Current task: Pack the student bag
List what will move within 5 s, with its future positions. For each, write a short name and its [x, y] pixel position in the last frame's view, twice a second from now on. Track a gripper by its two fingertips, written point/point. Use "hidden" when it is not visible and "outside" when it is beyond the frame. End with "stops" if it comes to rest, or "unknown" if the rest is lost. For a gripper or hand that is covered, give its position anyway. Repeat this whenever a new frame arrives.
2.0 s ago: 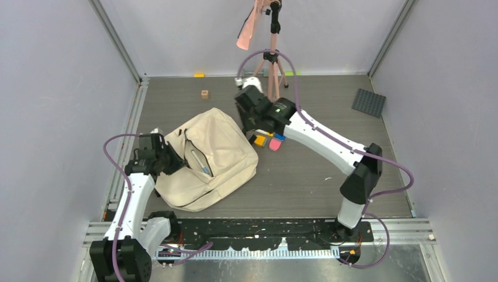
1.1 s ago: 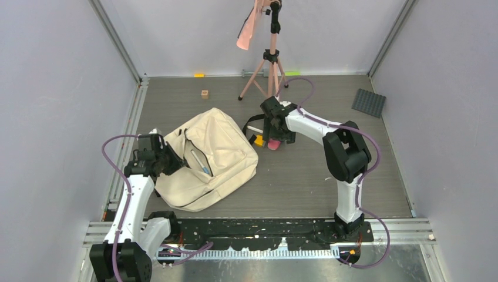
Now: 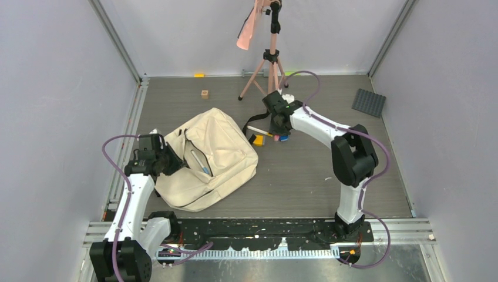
pink eraser: [276, 137] hidden hidden [204, 164] stops
robot's right gripper: [274, 134]/[279, 135] [244, 129]/[250, 127] [199, 142]/[204, 138] [196, 164]/[200, 160] [200, 160]/[206, 153] [197, 159]/[205, 150] [207, 138]/[220, 127] [266, 136]/[282, 129] [258, 145]/[270, 135] [255, 145]/[265, 133] [257, 145]/[263, 137]

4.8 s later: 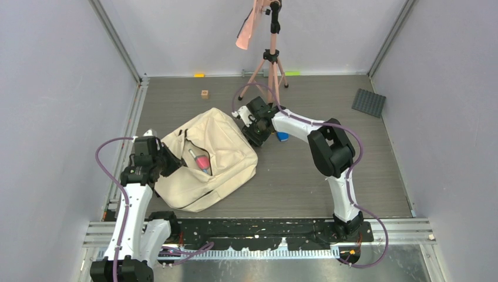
robot's right gripper: [257, 145]/[262, 138] [266, 149]/[272, 141] [256, 135]/[264, 128] [199, 156]/[206, 148] [191, 165]/[199, 158] [195, 163]/[206, 153] [194, 159]/[205, 146] [227, 123]/[242, 112] [286, 132]/[301, 126] [277, 131]/[291, 126] [274, 133]/[287, 130]

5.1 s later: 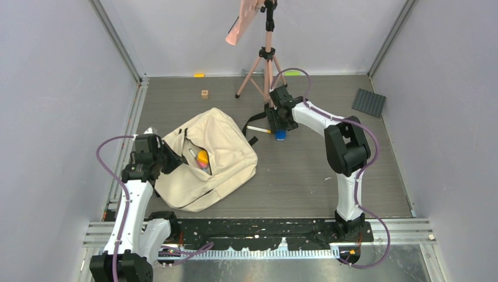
blue block: [280, 135] [282, 135] [282, 136] hidden [198, 161] [198, 159] hidden [199, 147] stops
robot's right gripper: [274, 133]/[287, 130] [278, 137]/[288, 135] [281, 141]/[291, 139] [226, 138]/[237, 133] [192, 159]/[201, 153] [191, 162]/[201, 156] [193, 158]/[208, 148] [192, 156]/[207, 144] [218, 128]/[233, 116] [258, 134]/[267, 126] [254, 134]/[261, 127]

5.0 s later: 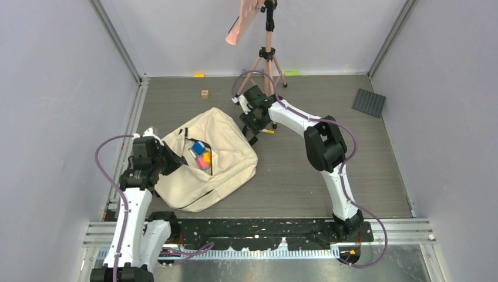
white marker with yellow cap: [261, 129] [261, 132] [264, 138] [260, 132] [223, 140] [199, 152] [196, 158] [197, 160] [196, 160] [196, 160] [197, 154]
robot's left gripper: [182, 160]/[183, 160] [182, 161]/[183, 160] [182, 161]/[183, 160] [183, 160]/[183, 160] [184, 159]/[185, 159] [185, 160]/[185, 160] [185, 160]/[185, 159] [185, 160]/[185, 160] [185, 160]/[185, 160] [185, 160]/[185, 160] [183, 150]/[184, 150]
robot's right gripper: [254, 134]/[261, 127] [254, 133]/[258, 129] [258, 134]/[258, 133] [263, 125]/[263, 125] [211, 129]/[211, 129] [198, 146]/[199, 146] [192, 153]/[192, 153] [192, 157]/[199, 154] [194, 139]/[203, 132] [206, 155]/[212, 150] [206, 144]/[206, 144]

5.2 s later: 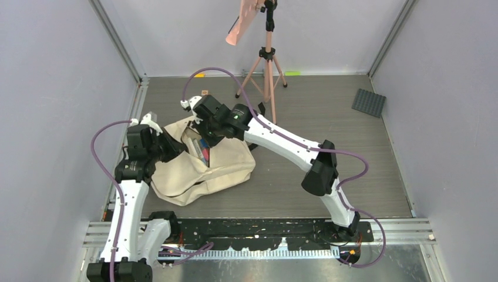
white marker with yellow cap: [198, 152] [201, 161] stops
robot's left gripper: [184, 146]/[184, 146] [185, 156]/[188, 155] [174, 132]/[183, 126] [183, 117]/[189, 115] [187, 121]/[193, 119] [186, 127]/[192, 125] [189, 128]/[189, 128] [188, 131]/[188, 131] [190, 142]/[190, 142] [181, 134]/[183, 132] [175, 139]/[183, 132]
robot's right gripper: [205, 143]/[206, 143] [204, 159]/[207, 156] [200, 136]/[210, 130] [215, 134]/[225, 130] [220, 133]/[230, 130] [222, 131]/[232, 129] [225, 128]/[236, 125] [225, 129]/[236, 127] [224, 128]/[235, 125] [208, 131]/[221, 127] [190, 134]/[201, 131]

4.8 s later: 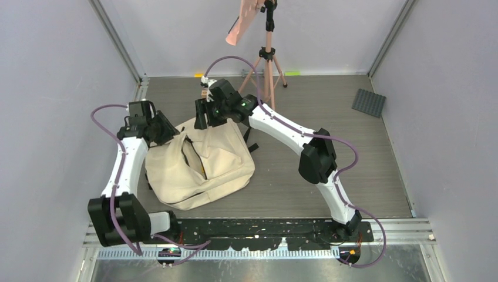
robot's left gripper: [174, 136]/[179, 132] [175, 135]/[185, 127] [180, 133]/[186, 127] [184, 131]/[184, 130] [184, 129]/[184, 129] [182, 128]/[183, 128] [180, 119]/[190, 113] [184, 133]/[195, 129] [192, 136]/[193, 136] [189, 125]/[189, 125] [188, 123]/[189, 123]
robot's right gripper: [195, 128]/[207, 125] [187, 143]/[197, 140] [189, 144]/[195, 142] [191, 143]/[191, 143] [193, 148]/[193, 148] [196, 153]/[196, 153] [195, 155]/[195, 155] [195, 155]/[195, 155] [195, 156]/[195, 156] [200, 160]/[200, 160] [208, 168]/[208, 168]

